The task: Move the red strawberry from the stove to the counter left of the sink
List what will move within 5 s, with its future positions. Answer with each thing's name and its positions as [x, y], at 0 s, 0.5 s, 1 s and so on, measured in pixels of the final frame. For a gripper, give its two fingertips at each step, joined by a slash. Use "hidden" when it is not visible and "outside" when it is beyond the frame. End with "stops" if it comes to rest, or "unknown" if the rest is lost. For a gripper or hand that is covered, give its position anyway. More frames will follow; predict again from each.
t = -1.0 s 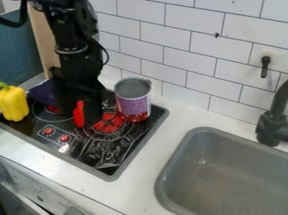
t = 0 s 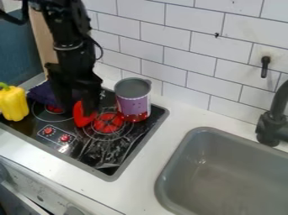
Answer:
red strawberry: [85, 114] [85, 114] [85, 114] [85, 114] [85, 114] [85, 114] [80, 118] [87, 154] [109, 185] [118, 182] [118, 181]
black robot gripper: [66, 110]/[89, 116] [60, 98]/[85, 108] [58, 100]/[83, 110] [63, 111]/[87, 118] [68, 122]/[90, 126] [72, 127]/[91, 130] [68, 130]/[87, 134] [73, 164]/[94, 174] [93, 193]/[115, 210] [98, 185]/[123, 201] [91, 176]/[121, 190]

